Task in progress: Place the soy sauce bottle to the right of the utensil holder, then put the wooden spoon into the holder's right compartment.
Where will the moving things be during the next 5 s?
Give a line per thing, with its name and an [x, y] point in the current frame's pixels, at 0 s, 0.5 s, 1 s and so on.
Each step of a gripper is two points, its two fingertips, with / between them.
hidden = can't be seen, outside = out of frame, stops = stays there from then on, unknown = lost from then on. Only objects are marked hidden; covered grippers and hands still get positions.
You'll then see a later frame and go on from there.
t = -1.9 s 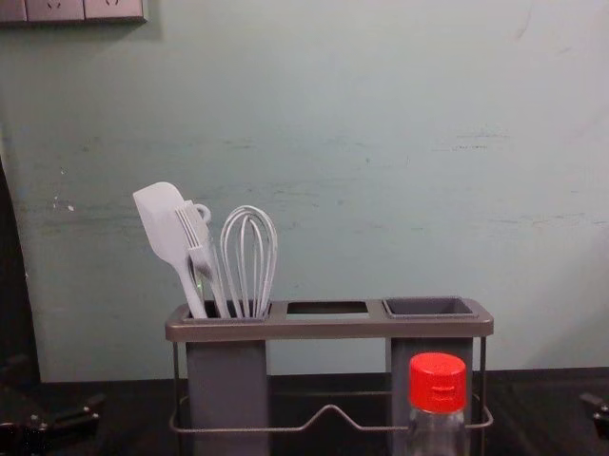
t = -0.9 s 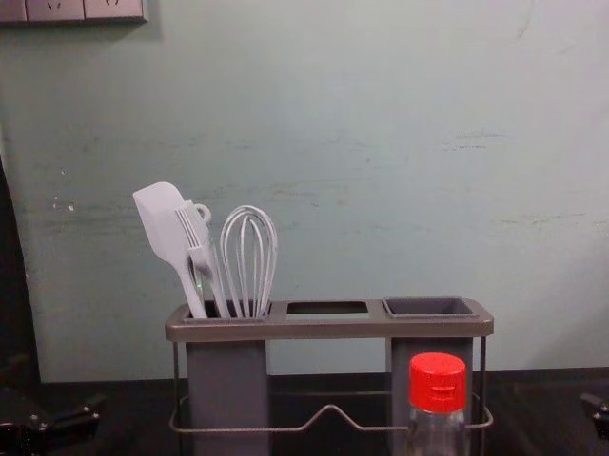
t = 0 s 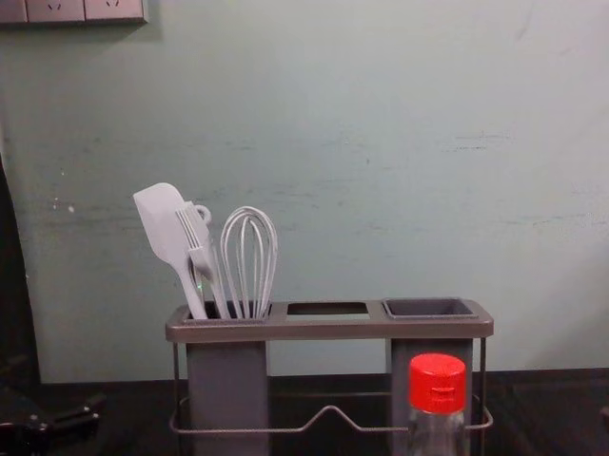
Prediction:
soy sauce bottle with red cap: [438, 418] [438, 418] [438, 418] [438, 418] [438, 418] [438, 418] [441, 417] [488, 403] [565, 407] [600, 399] [585, 380]
robot's right gripper: outside [607, 433]/outside [530, 450]/outside [442, 433]/[533, 376] [380, 399]/[469, 357] [371, 397]/[452, 358] [390, 387]/[431, 367] [418, 352]/[453, 335] [564, 314]/[599, 301] [600, 309]/outside [567, 290]/[594, 281]

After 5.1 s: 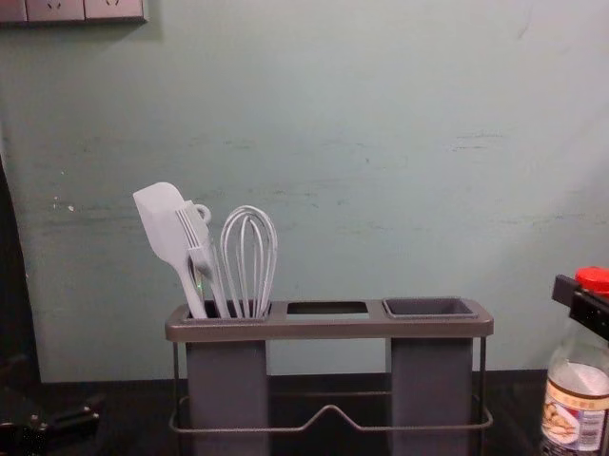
soy sauce bottle with red cap: [580, 377] [549, 374] [533, 378] [520, 379] [515, 380] stops
robot's right gripper: [560, 288]/[587, 280] [534, 285]/[560, 280] [519, 289]/[544, 285] [509, 303]/[542, 298] [521, 267]/[590, 253] [534, 311]/outside [511, 452]/[586, 411] outside/[582, 426] outside/[576, 450] outside outside

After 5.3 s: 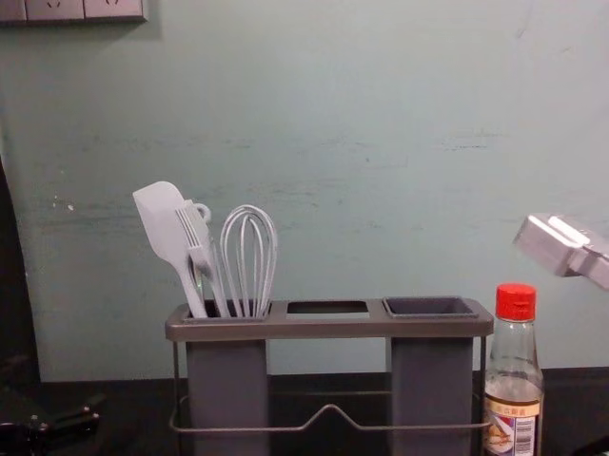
wooden spoon: hidden hidden hidden hidden hidden [563, 390] [553, 297] [512, 237] [471, 176] [443, 154] [422, 185]
robot's right gripper: outside outside outside outside outside/[535, 454] [493, 353]/[548, 312] [477, 228]/[535, 187] [442, 143]/[504, 101] [411, 95]/[473, 56] [387, 77]/[448, 44] [369, 108]/[428, 74]

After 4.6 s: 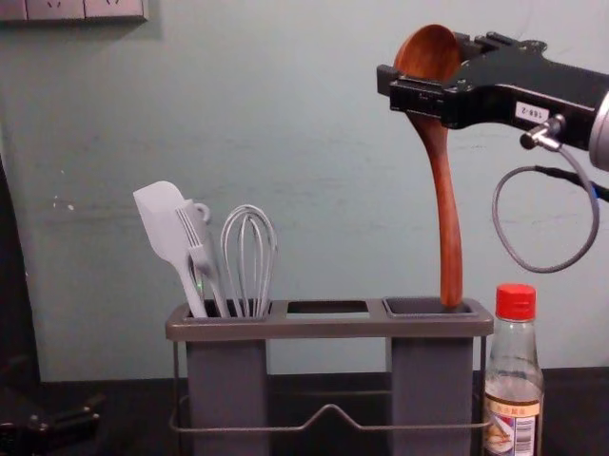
wooden spoon: [439, 152] [418, 194] [414, 268] [413, 283] [412, 297] [407, 304] [401, 310] stops
robot's right gripper: [384, 79]/[445, 47] [368, 120]/[425, 87] [364, 196]/[419, 163] [365, 220]/[420, 186] [362, 232]/[416, 198] [361, 237]/[415, 203] [357, 239]/[421, 200] [383, 181]/[452, 140] [464, 140]/[538, 100] [567, 226]/outside [576, 357]/outside

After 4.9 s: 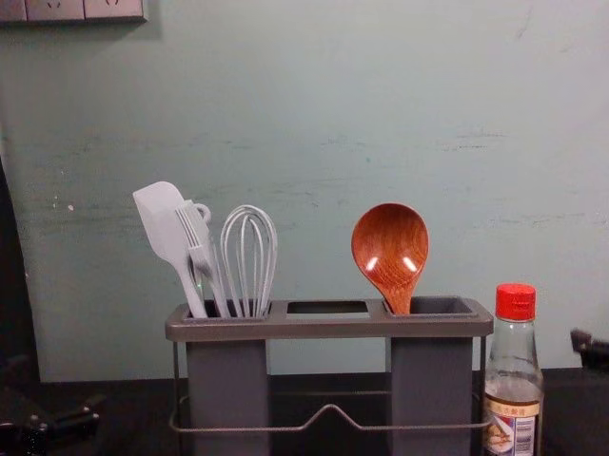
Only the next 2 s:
robot's right gripper: [578, 339]/outside [569, 378]/outside stops

